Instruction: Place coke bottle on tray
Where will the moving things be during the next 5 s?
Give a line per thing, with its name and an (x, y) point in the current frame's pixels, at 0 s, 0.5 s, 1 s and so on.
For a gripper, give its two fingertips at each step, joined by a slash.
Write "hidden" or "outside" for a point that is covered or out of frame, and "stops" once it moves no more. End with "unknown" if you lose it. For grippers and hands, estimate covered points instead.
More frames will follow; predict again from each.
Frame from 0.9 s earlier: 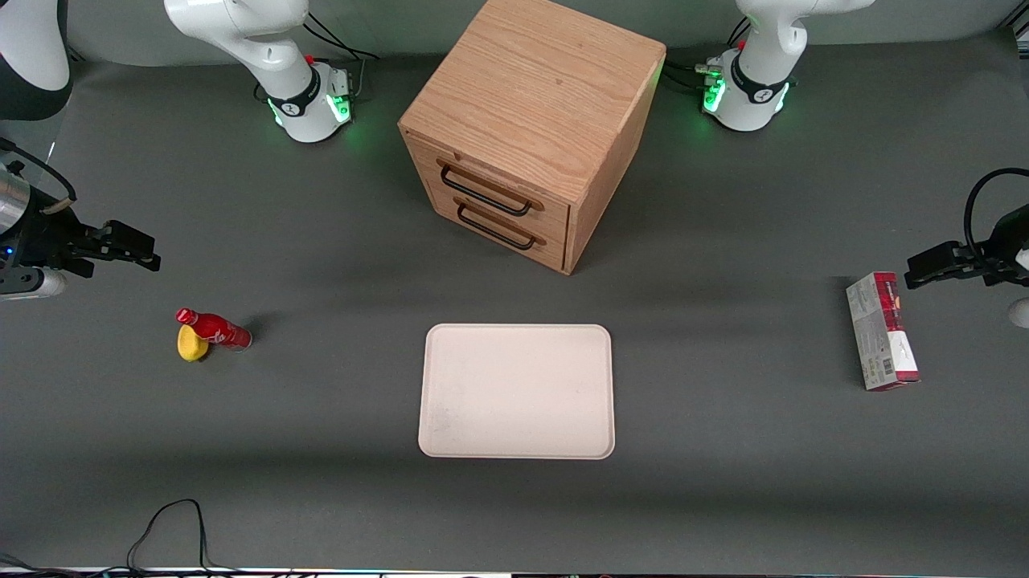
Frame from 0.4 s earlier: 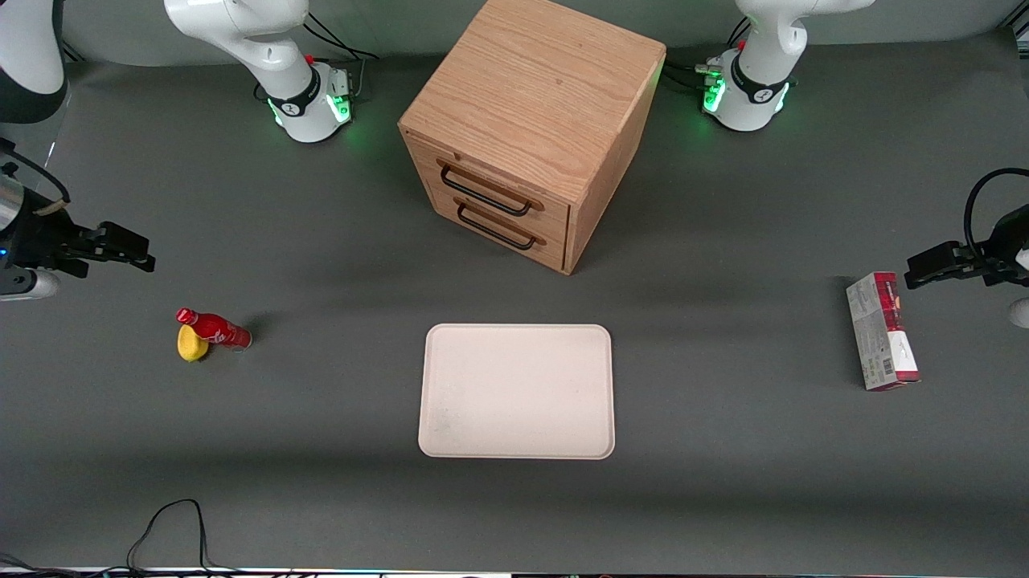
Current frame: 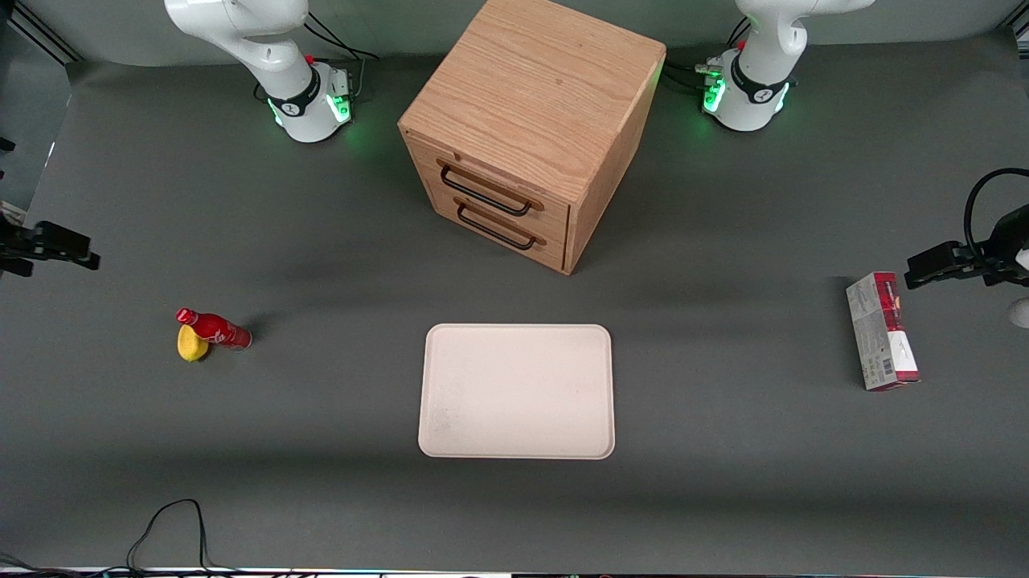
red coke bottle: (217, 329) (217, 329) (217, 329) (217, 329) (217, 329) (217, 329) (217, 329) (200, 326) (136, 291) (158, 283) (296, 310)
gripper: (34, 271)/(95, 265) (54, 267)/(112, 260) (106, 291)/(158, 285) (146, 318)/(194, 311) (163, 319)/(209, 312) (169, 322)/(212, 316) (187, 322)/(202, 319) (163, 317)/(179, 314) (66, 271)/(86, 267) (84, 268)/(106, 261) (289, 298)/(309, 290)

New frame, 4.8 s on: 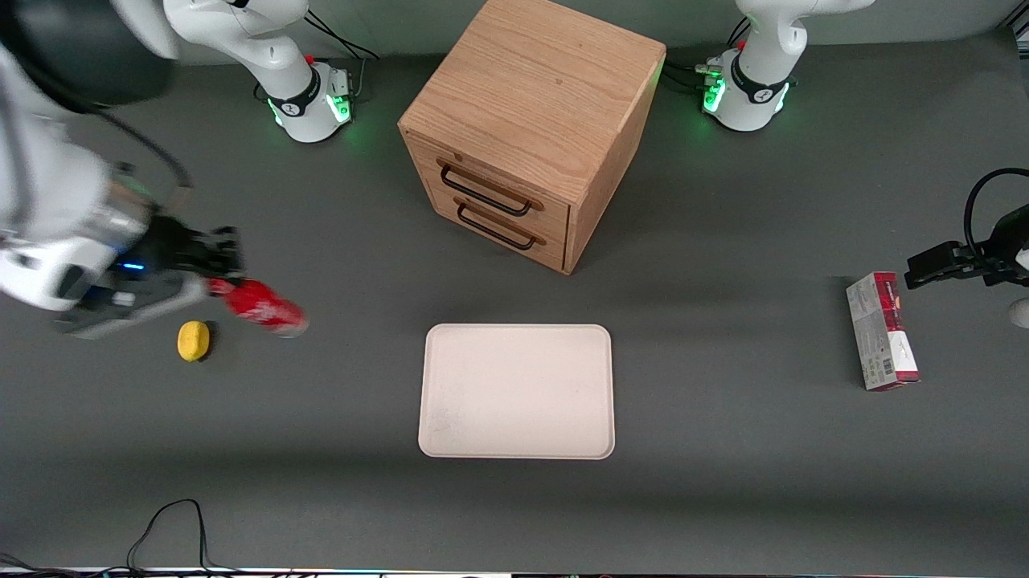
red coke bottle: (259, 303) (361, 321) (420, 353) (436, 385) (442, 398) stops
gripper: (220, 290)/(241, 282) (367, 296)/(386, 287) (393, 346)/(411, 338) (423, 388)/(438, 380) (418, 396)/(447, 383) (386, 380)/(438, 356) (299, 295)/(361, 275) (175, 268)/(240, 260) (117, 272)/(181, 267) (90, 271)/(154, 270) (90, 271)/(154, 270)

